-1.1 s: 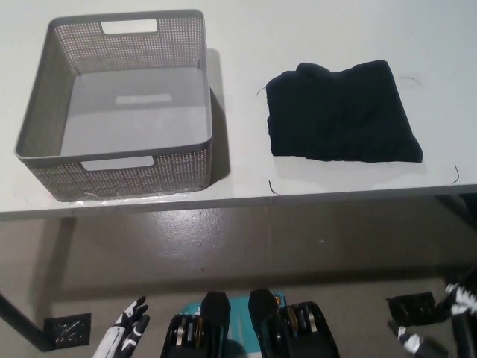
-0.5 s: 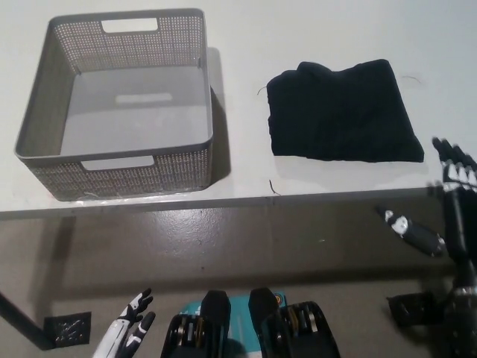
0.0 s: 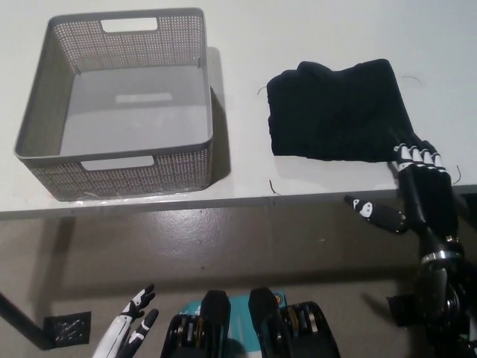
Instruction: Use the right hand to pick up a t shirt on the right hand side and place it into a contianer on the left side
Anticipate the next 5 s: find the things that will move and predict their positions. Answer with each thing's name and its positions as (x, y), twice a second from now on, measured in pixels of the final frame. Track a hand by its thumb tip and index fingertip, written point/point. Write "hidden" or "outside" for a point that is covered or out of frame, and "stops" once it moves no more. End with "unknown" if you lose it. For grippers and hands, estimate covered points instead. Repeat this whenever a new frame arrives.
black folded t-shirt: (341, 114) (341, 114) (341, 114) (341, 114) (341, 114) (341, 114) (340, 112) (340, 105) (347, 90) (353, 40) hidden
left robot hand: (156, 310)/(153, 285) (157, 312)/(154, 286) (159, 314)/(156, 289) (162, 318)/(158, 292) (165, 315)/(161, 289) (167, 308)/(164, 282) (168, 308)/(165, 281) (172, 308)/(169, 281) (177, 305)/(175, 279) (185, 307)/(182, 280) (191, 307)/(187, 280)
right robot hand: (346, 198)/(391, 130) (336, 194)/(375, 130) (327, 190)/(362, 125) (325, 162)/(356, 91) (326, 160)/(355, 89) (328, 170)/(359, 105) (328, 164)/(358, 98) (334, 140)/(357, 78) (350, 111)/(370, 74) (369, 58)/(399, 22) outside

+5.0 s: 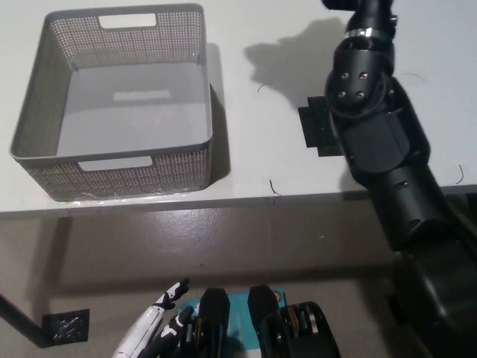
black folded t-shirt: hidden (168, 3) (139, 37) (147, 73) (134, 91) (124, 122) stops
left robot hand: (191, 307)/(187, 280) (203, 316)/(207, 284) (221, 318)/(224, 286) (249, 320)/(247, 289) (256, 322)/(257, 291) (257, 323)/(255, 292) (247, 322)/(244, 294) (236, 331)/(232, 305) (204, 328)/(200, 306) (169, 322)/(166, 295) (144, 317)/(134, 287)
right robot hand: outside outside (171, 26)/(190, 0) (177, 67)/(179, 19) (139, 85)/(139, 32) (109, 111)/(118, 52) (145, 101)/(154, 27) (252, 117)/(258, 47) (382, 247)/(405, 175) (406, 341)/(436, 288) (397, 357)/(418, 329)

